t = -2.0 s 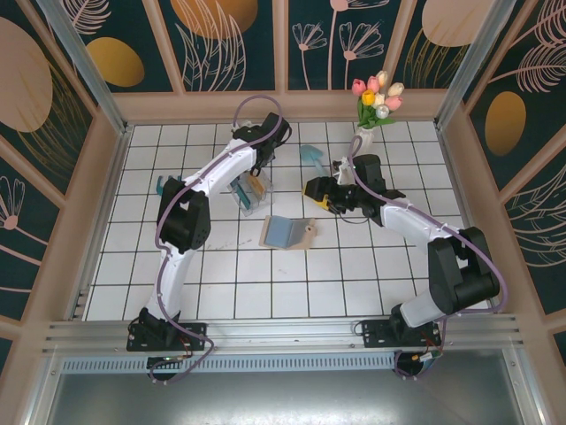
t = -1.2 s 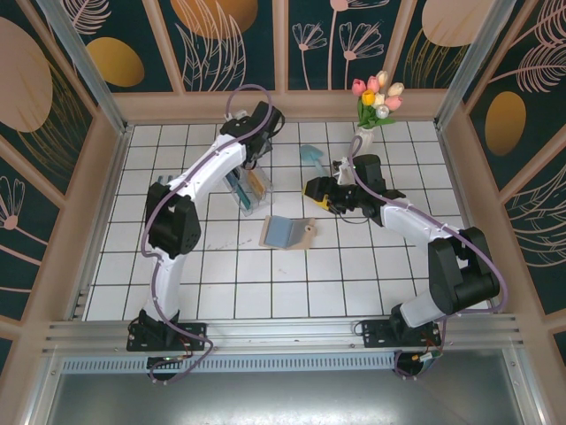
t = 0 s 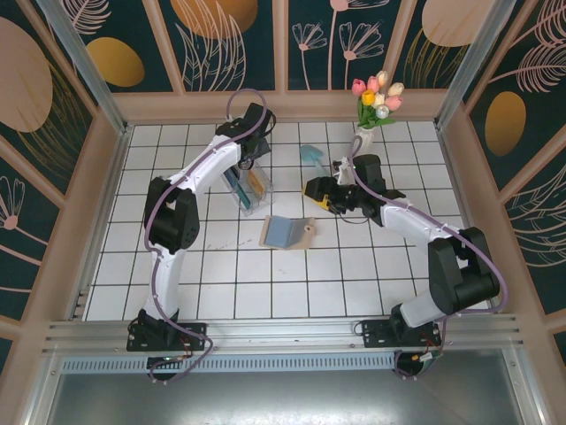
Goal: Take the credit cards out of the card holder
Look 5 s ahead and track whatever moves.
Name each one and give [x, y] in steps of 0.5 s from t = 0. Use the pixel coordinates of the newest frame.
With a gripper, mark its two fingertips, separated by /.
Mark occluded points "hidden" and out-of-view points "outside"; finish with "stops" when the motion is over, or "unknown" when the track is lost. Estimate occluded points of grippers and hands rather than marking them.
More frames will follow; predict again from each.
tan card holder with blue sleeves: [287, 233] [287, 233] [287, 233] [287, 233] [287, 233] [287, 234] [288, 234] [288, 234] [290, 234] [295, 234] [301, 233]
robot's left gripper: [249, 151]/[251, 151] [248, 151]/[251, 150] [225, 151]/[243, 143] [203, 222]/[231, 209] [227, 235]/[249, 225] [256, 236]/[266, 232] [265, 235]/[270, 233] [266, 236]/[273, 234] [270, 238]/[275, 237] [278, 238]/[283, 236] [288, 235]/[293, 233]
robot's right gripper: [303, 192]/[313, 200] [303, 192]/[313, 200] [302, 192]/[314, 200] [276, 211]/[290, 216] [279, 225]/[292, 232] [282, 231]/[292, 236] [284, 231]/[293, 235] [285, 232]/[293, 236] [287, 234]/[294, 237] [291, 226]/[298, 230] [300, 218]/[307, 222]

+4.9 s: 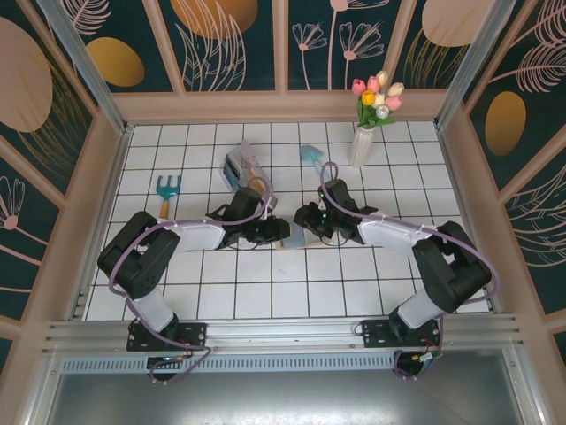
tan card holder with blue sleeves: [300, 233] [304, 232] [304, 232] [304, 232] [304, 232] [304, 232] [304, 232] [307, 233] [312, 234] stops
robot's left gripper: [286, 235]/[291, 234] [301, 226]/[307, 224] [311, 220]/[318, 218] [300, 222]/[307, 220] [278, 223]/[287, 220] [281, 234]/[289, 231] [282, 233]/[292, 229] [289, 233]/[298, 230] [299, 229]/[307, 225] [308, 226]/[315, 223] [316, 221]/[323, 218]
robot's right gripper: [296, 219]/[304, 224] [315, 213]/[322, 218] [322, 211]/[330, 216] [319, 219]/[324, 223] [312, 228]/[317, 231] [314, 230]/[319, 233] [314, 230]/[319, 233] [314, 230]/[319, 233] [318, 227]/[323, 230] [328, 217]/[332, 220] [333, 217]/[337, 220]

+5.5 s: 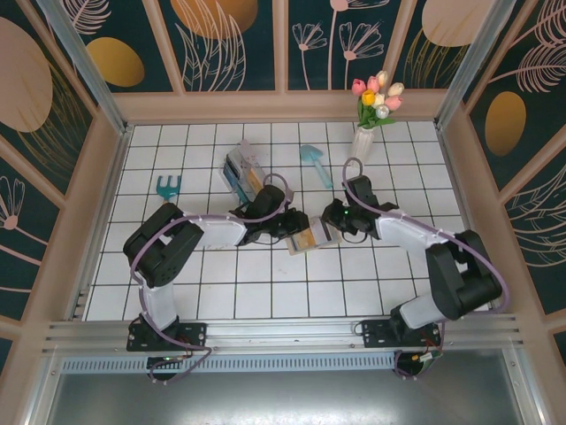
tan card holder with blue sleeves: [314, 235] [314, 235] [301, 241] stops
pale pink card with black stripe: [320, 231] [320, 232] [307, 240] [309, 239] [309, 239] [310, 239] [310, 239] [310, 239] [310, 239] [307, 239] [302, 239]
orange credit card: [303, 236] [303, 236] [289, 241] stops
robot's left gripper: [305, 226]/[309, 224] [298, 235]/[300, 234] [284, 240]/[286, 239] [293, 234]/[296, 233] [301, 237]/[302, 237] [298, 240]/[300, 239] [299, 240]/[304, 238] [299, 239]/[308, 235] [299, 239]/[309, 235] [301, 239]/[305, 237] [297, 239]/[297, 239]
robot's right gripper: [325, 217]/[330, 219] [327, 219]/[331, 220] [317, 231]/[321, 232] [314, 221]/[318, 222] [316, 233]/[320, 235] stops

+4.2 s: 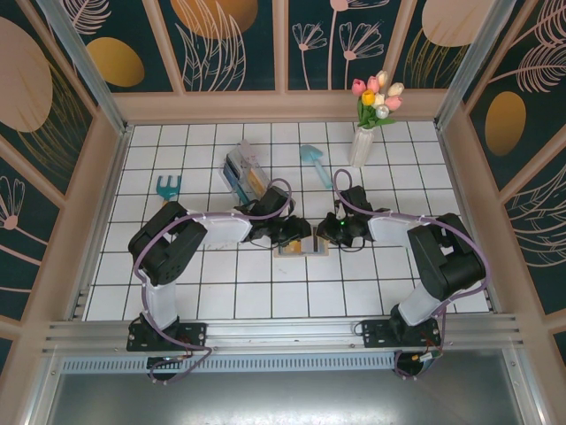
pale pink card with black stripe: [310, 239] [305, 239] [301, 239] [293, 227] [288, 213] [297, 197] [300, 189] [289, 179] [268, 167] [258, 158] [249, 148]
robot's left gripper: [300, 240]/[310, 235] [300, 239]/[301, 239] [291, 238]/[292, 238] [281, 228]/[282, 228] [282, 211]/[282, 211] [289, 194]/[289, 194] [289, 192]/[289, 192] [230, 206]/[242, 193] [199, 227]/[219, 208] [197, 234]/[218, 215] [199, 235]/[219, 216]
robot's right gripper: [318, 235]/[321, 236] [318, 235]/[321, 236] [318, 235]/[321, 236] [311, 219]/[318, 223] [301, 210]/[308, 220] [302, 196]/[303, 202] [307, 196]/[307, 197] [303, 181]/[304, 182] [262, 167]/[262, 167] [253, 150]/[253, 150] [253, 148]/[254, 148]

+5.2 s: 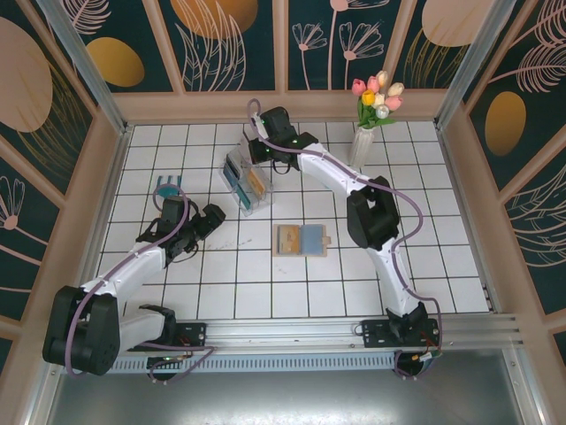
robot's left gripper: [199, 235]/[219, 216] [199, 235]/[219, 216] [200, 236]/[220, 216] [200, 236]/[220, 217] [200, 235]/[220, 217] [200, 231]/[222, 214] [224, 228]/[247, 215] [264, 232]/[278, 226] [275, 240]/[282, 237] stops
robot's right gripper: [253, 150]/[253, 150] [251, 153]/[252, 153] [252, 152]/[252, 152] [252, 153]/[254, 153] [249, 150]/[255, 149] [271, 157]/[288, 157] [303, 217]/[319, 225] [299, 225]/[308, 230] [298, 234]/[302, 236] [298, 240]/[302, 242] [297, 242]/[301, 243]

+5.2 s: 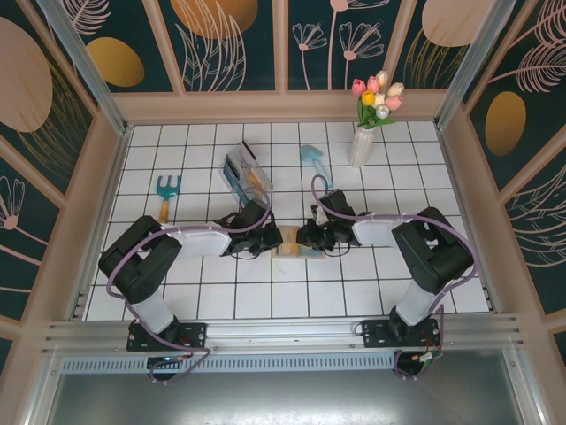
robot's left gripper: [278, 242]/[279, 241] [277, 242]/[280, 240] [275, 242]/[280, 239] [275, 242]/[279, 240] [275, 242]/[279, 240] [275, 242]/[279, 240] [275, 242]/[279, 240] [274, 241]/[278, 239] [274, 241]/[278, 239] [279, 229]/[282, 228] [282, 240]/[283, 240]

